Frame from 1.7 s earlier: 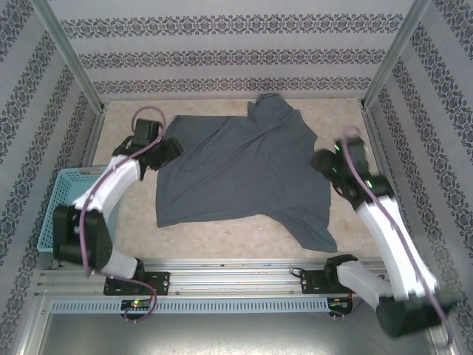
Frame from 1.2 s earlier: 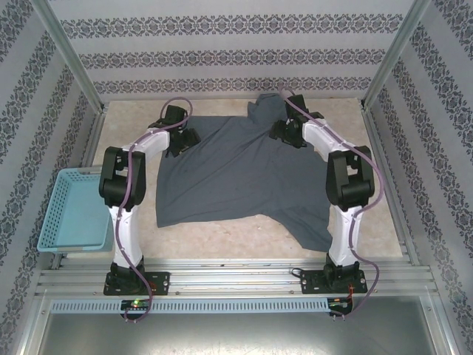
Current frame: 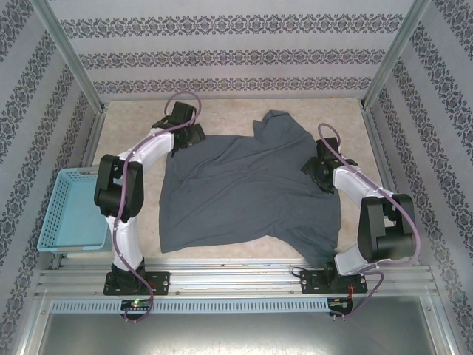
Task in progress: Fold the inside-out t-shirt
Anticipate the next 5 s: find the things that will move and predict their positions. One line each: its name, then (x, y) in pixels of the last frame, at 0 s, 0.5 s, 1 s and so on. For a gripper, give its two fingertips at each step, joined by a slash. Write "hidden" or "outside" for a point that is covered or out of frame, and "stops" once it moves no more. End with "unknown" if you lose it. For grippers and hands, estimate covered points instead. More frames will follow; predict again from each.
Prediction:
robot's left gripper: (179, 144)/(197, 137) (177, 131)/(192, 128) (172, 137)/(180, 136) (174, 135)/(174, 135) (161, 131)/(161, 131) (171, 143)/(171, 143) (176, 150)/(176, 149) (175, 159)/(175, 158) stops
robot's right gripper: (309, 170)/(323, 182) (288, 149)/(304, 156) (281, 144)/(297, 151) (292, 152)/(307, 158) (308, 171)/(322, 180) (281, 109)/(295, 113) (274, 118)/(287, 119) (289, 141)/(290, 141) (298, 166)/(302, 167) (300, 124)/(308, 126) (293, 135)/(300, 136)

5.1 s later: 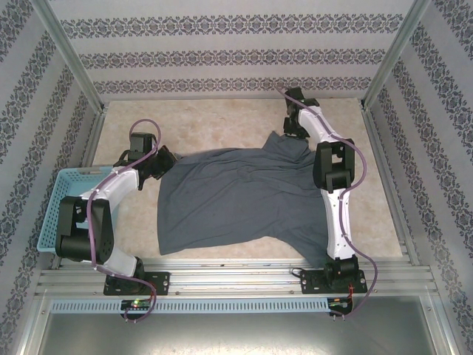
dark grey t-shirt: (254, 199) (255, 197) (256, 195) (254, 189) (255, 193) (254, 197) (254, 187) (253, 181) (249, 175) (247, 172) (246, 171)
robot's left gripper: (174, 160)/(174, 160) (172, 161)/(172, 161) (170, 164)/(170, 164) (167, 144)/(168, 144) (164, 156)/(164, 156) (169, 174)/(169, 174) (165, 144)/(165, 144) (160, 125)/(160, 124) (154, 128)/(154, 128) (154, 117)/(154, 117) (151, 119)/(151, 119)
robot's right gripper: (295, 135)/(300, 136) (307, 131)/(308, 131) (324, 106)/(324, 106) (311, 96)/(312, 96) (313, 106)/(313, 106) (323, 159)/(323, 159) (321, 105)/(321, 105) (323, 82)/(324, 83) (309, 73)/(309, 73) (305, 79)/(305, 79) (308, 75)/(309, 75)

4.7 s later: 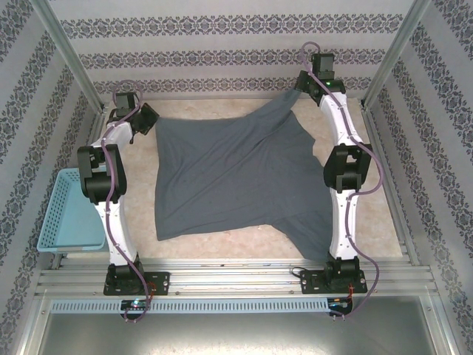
dark grey t-shirt: (247, 172) (246, 169) (244, 166) (245, 171) (245, 178) (246, 183) (248, 186) (247, 186) (248, 185) (250, 185) (252, 184)
robot's left gripper: (155, 117)/(155, 117) (149, 117)/(149, 117) (149, 112)/(149, 112) (153, 122)/(153, 122) (154, 139)/(154, 139) (149, 139)/(149, 139) (147, 176)/(152, 169) (154, 136)/(165, 127) (159, 147)/(173, 142) (156, 150)/(161, 149) (153, 146)/(159, 143)
robot's right gripper: (305, 81)/(305, 81) (309, 70)/(309, 70) (309, 70)/(309, 70) (300, 88)/(300, 88) (306, 112)/(307, 112) (323, 124)/(323, 124) (317, 151)/(324, 157) (291, 119)/(301, 124) (278, 122)/(288, 127) (292, 133)/(299, 138) (296, 133)/(303, 139)

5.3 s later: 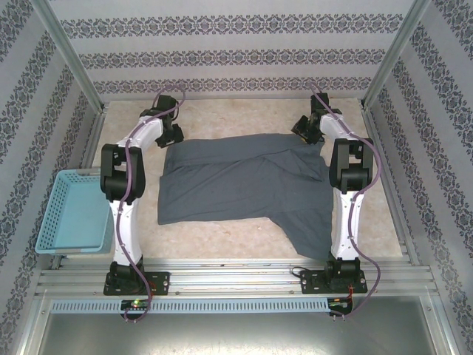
dark grey t-shirt: (252, 184) (251, 184) (251, 183) (251, 183) (251, 184) (251, 184) (250, 184) (247, 183) (241, 178) (240, 174) (240, 174)
robot's left gripper: (167, 143)/(176, 140) (165, 144)/(165, 144) (156, 140)/(163, 137) (168, 146)/(176, 141) (171, 157)/(180, 151) (169, 157)/(178, 151) (168, 156)/(177, 151) (167, 153)/(176, 148) (164, 142)/(173, 136) (153, 137)/(167, 128) (139, 192)/(154, 183)
robot's right gripper: (296, 133)/(303, 139) (297, 133)/(304, 139) (298, 129)/(306, 135) (286, 136)/(296, 141) (283, 151)/(292, 153) (284, 159)/(286, 160) (276, 178)/(282, 179) (294, 149)/(302, 152) (298, 134)/(305, 137) (303, 126)/(312, 130) (283, 173)/(295, 176)

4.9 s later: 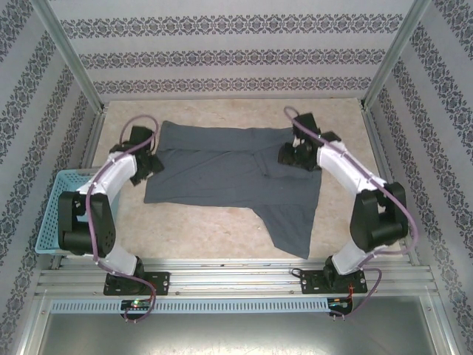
dark grey t-shirt: (240, 174) (240, 174) (241, 173) (242, 173) (242, 173) (242, 172) (242, 172) (243, 163) (240, 155) (238, 152) (238, 152)
robot's left gripper: (140, 177)/(155, 168) (143, 199)/(155, 193) (149, 199)/(152, 197) (156, 196)/(156, 196) (157, 195)/(157, 194) (157, 194)/(157, 194) (155, 191)/(155, 191) (156, 178)/(156, 178) (160, 151)/(160, 151) (158, 153)/(158, 153) (150, 155)/(159, 148)
robot's right gripper: (284, 159)/(296, 161) (282, 206)/(296, 208) (286, 212)/(298, 216) (289, 207)/(302, 211) (295, 228)/(308, 234) (288, 236)/(298, 240) (302, 231)/(302, 231) (309, 187)/(309, 187) (304, 143)/(305, 143) (298, 130)/(299, 130) (296, 128)/(308, 131)

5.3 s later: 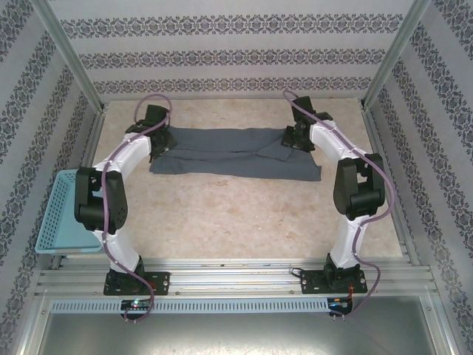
dark grey t-shirt: (238, 152) (238, 151) (237, 151) (237, 151) (237, 152) (236, 154) (234, 156) (237, 164) (254, 170) (252, 172) (237, 175)
robot's left gripper: (159, 150)/(169, 144) (167, 155)/(177, 150) (163, 151)/(177, 144) (176, 152)/(190, 145) (172, 158)/(189, 150) (172, 159)/(188, 151) (170, 164)/(186, 156) (167, 175)/(184, 166) (190, 188)/(209, 180) (181, 181)/(196, 174) (189, 188)/(197, 184)
robot's right gripper: (287, 143)/(300, 147) (287, 152)/(298, 158) (289, 147)/(304, 154) (274, 160)/(290, 166) (286, 156)/(307, 163) (288, 144)/(310, 151) (289, 149)/(302, 153) (295, 156)/(295, 157) (325, 148)/(325, 148) (289, 132)/(289, 132) (236, 155)/(237, 155)

